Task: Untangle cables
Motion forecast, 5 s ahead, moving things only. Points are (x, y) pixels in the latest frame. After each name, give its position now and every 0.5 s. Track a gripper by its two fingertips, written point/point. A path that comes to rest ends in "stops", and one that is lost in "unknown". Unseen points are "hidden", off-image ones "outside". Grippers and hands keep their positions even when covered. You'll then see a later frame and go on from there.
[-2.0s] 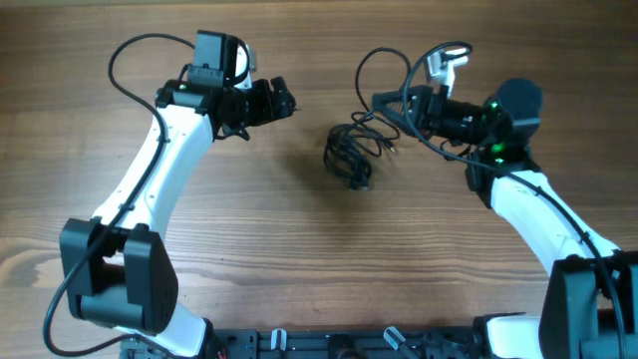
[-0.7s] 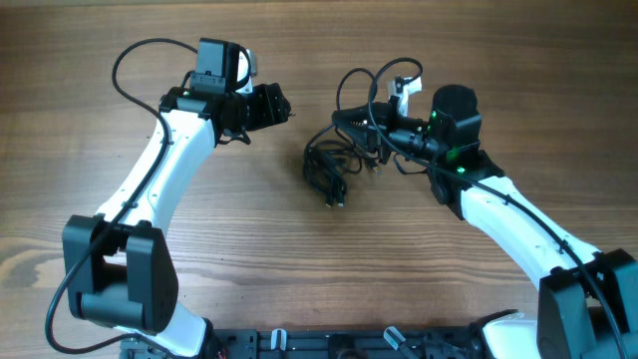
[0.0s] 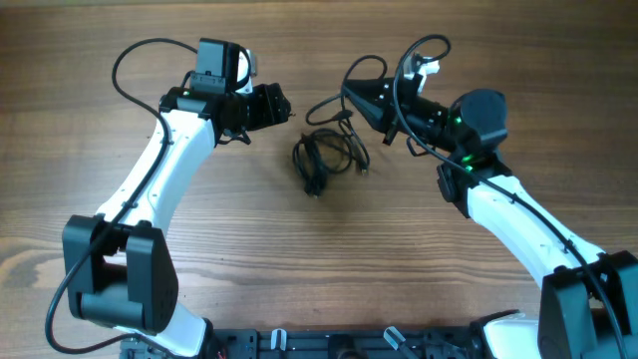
tangled black cables: (333, 143) (354, 141) (376, 146) (398, 151) (407, 153) stops
robot's left gripper: (257, 116)/(288, 107) (256, 116)/(289, 107) (256, 116)/(289, 107) (254, 116)/(290, 106) (253, 116)/(296, 108) (312, 130)/(354, 139) (353, 150)/(376, 158) (339, 146)/(362, 153) (355, 164)/(380, 183) (353, 160)/(379, 180) (337, 151)/(370, 168)
robot's right gripper: (344, 87)/(344, 88) (417, 74)/(417, 74) (476, 149)/(476, 149) (509, 171)/(511, 177) (489, 151)/(508, 179) (461, 145)/(485, 172) (431, 149)/(456, 170) (388, 154)/(417, 169) (375, 136)/(401, 152) (364, 124)/(386, 147) (371, 107)/(391, 134)

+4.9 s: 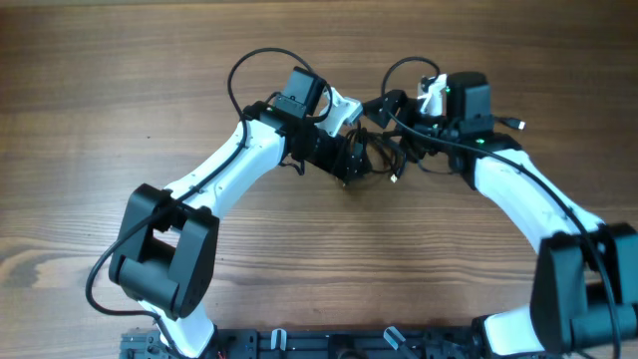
robot's left gripper: (339, 153)/(370, 170) (334, 142)/(370, 152) (324, 155)/(362, 164) (322, 154)/(361, 163) (321, 154)/(361, 164) (308, 159)/(347, 168) (325, 156)/(365, 171) (348, 161)/(359, 165) (323, 160)/(325, 161) (250, 141)/(258, 139) (189, 151)/(219, 130)
robot's right gripper: (362, 108)/(383, 134) (412, 120)/(437, 150) (448, 135)/(480, 167) (443, 150)/(458, 174) (433, 139)/(442, 160) (437, 154)/(437, 154) (440, 156)/(440, 156) (440, 156)/(441, 157) (450, 165)/(450, 165) (485, 162)/(485, 162) (520, 156)/(521, 156)

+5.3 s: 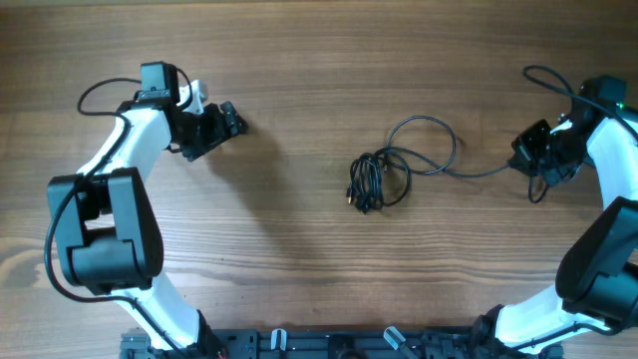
tangled black cables: (412, 171) (412, 171) (413, 171) (414, 173) (414, 173) (414, 173) (408, 171) (378, 166) (354, 165) (340, 164) (343, 148)
robot's left gripper: (217, 144)/(248, 127) (275, 139)/(303, 127) (344, 145)/(373, 133) (359, 163)/(376, 156) (343, 160)/(370, 143) (349, 169)/(378, 146) (364, 174)/(377, 165) (296, 149)/(298, 148) (205, 143)/(206, 143) (140, 177)/(140, 177) (127, 165)/(127, 165)
robot's right gripper: (511, 163)/(511, 164) (511, 169)/(511, 170) (509, 169)/(509, 169) (509, 168)/(510, 168) (510, 167)/(510, 168) (510, 166)/(510, 167) (510, 166)/(510, 167) (523, 170)/(523, 171) (531, 168)/(531, 168) (553, 151)/(554, 151) (603, 118)/(604, 118)

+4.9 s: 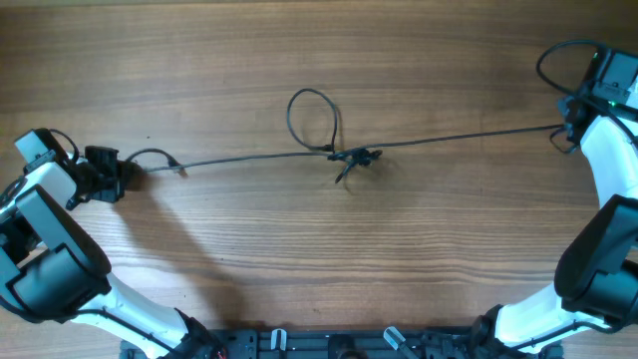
tangled black cables: (341, 148) (353, 152) (354, 144) (354, 144) (354, 144) (354, 144) (346, 151) (341, 155) stops
robot's left gripper: (133, 167)/(133, 167) (119, 165)/(119, 164) (105, 177)/(108, 137) (165, 124)/(169, 116) (251, 122)/(251, 122) (279, 134)/(279, 134) (278, 134)/(279, 133) (276, 133)/(278, 133) (256, 134)/(258, 133) (272, 135)/(281, 132) (272, 136)/(282, 131)
robot's right gripper: (595, 117)/(596, 117) (626, 141)/(627, 142) (589, 107)/(624, 142) (486, 102)/(500, 111) (412, 126)/(412, 126) (360, 151)/(361, 151) (333, 181)/(335, 182) (321, 190)/(326, 192) (332, 160)/(333, 161) (332, 164)/(337, 166) (311, 201)/(316, 202)

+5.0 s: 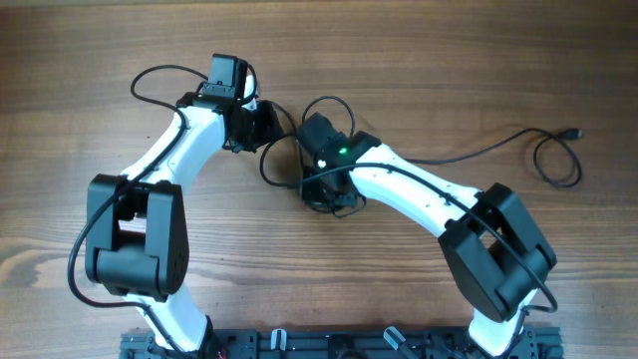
tangled black cables: (341, 155) (341, 155) (341, 157) (341, 157) (341, 158) (342, 161) (344, 164) (349, 168) (356, 170) (345, 164) (334, 157)
robot's left gripper: (272, 136)/(282, 131) (272, 136)/(282, 131) (272, 136)/(282, 131) (272, 136)/(282, 131) (272, 136)/(282, 131) (272, 135)/(283, 131) (272, 136)/(283, 131) (272, 136)/(283, 131) (272, 135)/(283, 131) (266, 136)/(289, 129) (286, 135)/(294, 134)
robot's right gripper: (311, 201)/(316, 202) (316, 195)/(318, 195) (325, 171)/(333, 173) (303, 173)/(315, 175) (321, 178)/(334, 180) (327, 188)/(339, 191) (318, 203)/(328, 206) (339, 207)/(349, 210) (356, 203)/(368, 208) (334, 199)/(338, 200) (327, 183)/(331, 184)

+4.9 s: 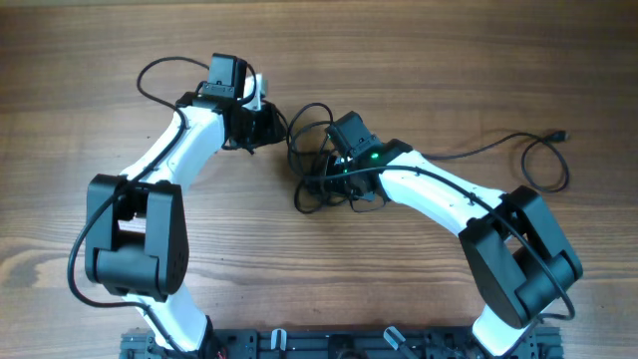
tangled black cables: (337, 160) (327, 148) (324, 140) (321, 135) (320, 133) stops
robot's left gripper: (277, 135)/(286, 133) (293, 131)/(302, 130) (274, 155)/(290, 144) (298, 163)/(308, 153) (288, 152)/(288, 152) (273, 154)/(286, 142) (287, 150)/(294, 144) (293, 163)/(297, 158) (294, 153)/(304, 144) (291, 152)/(300, 144) (294, 146)/(294, 145)
robot's right gripper: (328, 185)/(332, 186) (324, 162)/(327, 164) (323, 154)/(327, 155) (312, 144)/(315, 145) (311, 144)/(315, 145) (312, 146)/(315, 147) (317, 145)/(320, 146) (316, 147)/(319, 148) (317, 147)/(320, 148) (310, 145)/(314, 146) (312, 144)/(315, 145)

